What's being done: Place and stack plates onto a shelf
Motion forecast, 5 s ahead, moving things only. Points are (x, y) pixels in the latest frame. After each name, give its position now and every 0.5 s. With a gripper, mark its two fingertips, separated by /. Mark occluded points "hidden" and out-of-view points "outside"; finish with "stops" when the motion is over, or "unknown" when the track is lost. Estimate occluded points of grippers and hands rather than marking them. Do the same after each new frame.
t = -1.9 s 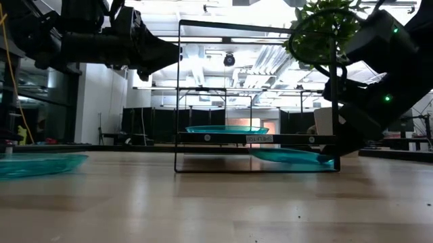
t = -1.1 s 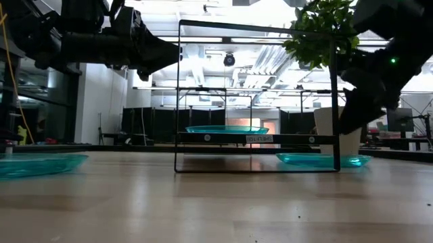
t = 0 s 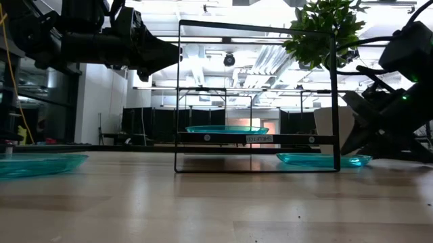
teal plastic plate: (324, 161) (326, 158) (327, 147) (317, 115) (282, 95) (247, 105) (237, 112) (231, 119) (226, 126) stops
robot's left gripper: (182, 58)/(182, 52) (182, 58)/(182, 52) (183, 58)/(182, 52) (183, 58)/(182, 52) (183, 53)/(183, 47) (183, 52)/(183, 47) (183, 52)/(183, 47) (183, 53)/(183, 48) (183, 53)/(183, 48) (183, 53)/(182, 47) (154, 94)/(151, 89)
robot's right gripper: (342, 153)/(352, 159) (346, 160)/(347, 160) (345, 139)/(346, 139) (342, 89)/(342, 89) (305, 87)/(305, 87) (272, 98)/(272, 98) (250, 106)/(250, 106) (252, 112)/(252, 112) (253, 93)/(259, 99) (284, 73)/(291, 79) (297, 72)/(303, 76)

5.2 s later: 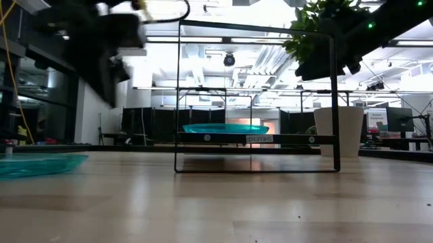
teal plastic plate: (32, 165) (32, 165) (33, 160) (34, 152) (43, 143) (80, 125) (117, 107) (182, 64) (227, 99) (233, 110) (231, 115)
robot's left gripper: (115, 106)/(108, 101) (90, 138)/(75, 139) (81, 154)/(65, 155) (78, 162)/(61, 164) (71, 158)/(70, 158) (95, 126)/(95, 126) (124, 82)/(124, 82) (160, 46)/(160, 46) (208, 87)/(208, 87) (208, 104)/(208, 104) (205, 107)/(205, 107)

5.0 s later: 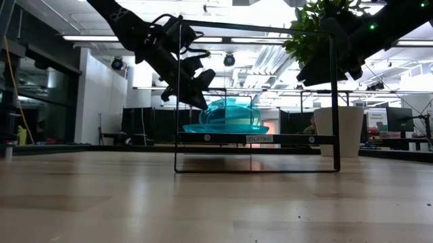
teal plastic plate: (231, 115) (228, 123) (226, 128) stops
robot's left gripper: (205, 107)/(205, 107) (203, 108)/(205, 108) (204, 80)/(210, 77) (188, 52)/(189, 45) (187, 40)/(185, 30) (187, 34)/(184, 24) (187, 34)/(184, 24) (187, 35)/(184, 26) (187, 37)/(184, 28) (187, 38)/(184, 29) (187, 40)/(184, 32)
robot's right gripper: (299, 78)/(305, 83) (299, 78)/(306, 82) (297, 78)/(304, 82) (302, 80)/(306, 88) outside outside outside outside outside outside outside

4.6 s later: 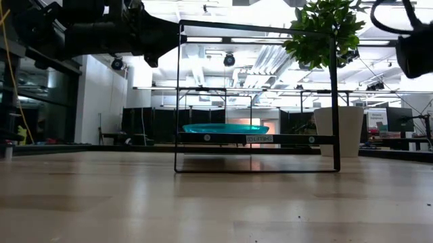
teal plastic plate: hidden hidden hidden hidden hidden (421, 22) hidden hidden (242, 91) (232, 117) (229, 122)
robot's left gripper: (187, 38)/(184, 29) (187, 40)/(184, 32) (187, 41)/(184, 32) (188, 38)/(185, 30) (188, 38)/(185, 30) (188, 39)/(186, 31) (185, 31)/(183, 23) (178, 11)/(175, 2) (171, 6)/outside (172, 9)/(169, 1) (172, 10)/(169, 2)
robot's right gripper: outside outside outside outside outside outside outside (275, 9)/(275, 9) (261, 83)/(261, 83) (253, 101)/(253, 101) (249, 106)/(251, 107)

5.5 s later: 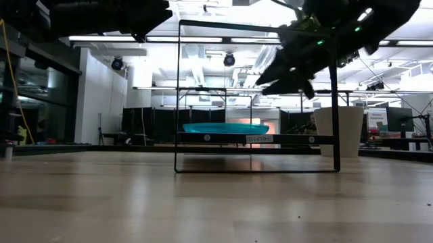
black metal shelf: (254, 101) (254, 101) (254, 101) (246, 99) (239, 97) stops
robot's left gripper: (172, 13)/(169, 5) (172, 14)/(169, 6) (172, 14)/(169, 6) (172, 14)/(169, 6) (173, 19)/(170, 10) (167, 41)/(165, 36) (127, 42)/(127, 42) (119, 51)/(119, 51) (119, 52)/(119, 52) (118, 53)/(118, 53) (102, 99)/(101, 99)
robot's right gripper: (257, 84)/(262, 92) (301, 76)/(301, 77) (314, 71)/(314, 71) (325, 53)/(325, 53) (331, 50)/(331, 50) (331, 26)/(331, 26) (333, 28)/(333, 28) (347, 56)/(347, 56) (338, 56)/(338, 56) (346, 79)/(346, 79) (341, 88)/(341, 88)

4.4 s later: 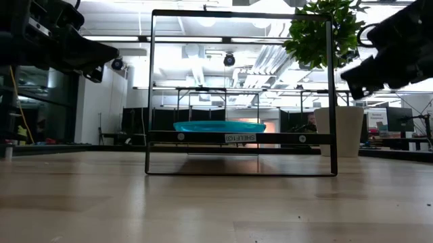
robot's left gripper: (119, 53)/(118, 53) (111, 79)/(111, 79) (104, 75)/(104, 75) (102, 50)/(102, 50) stops
robot's right gripper: (345, 74)/(345, 74) (341, 85)/(341, 85) (342, 92)/(342, 92) (348, 66)/(348, 66) (350, 46)/(350, 46) (350, 55)/(350, 55) stops

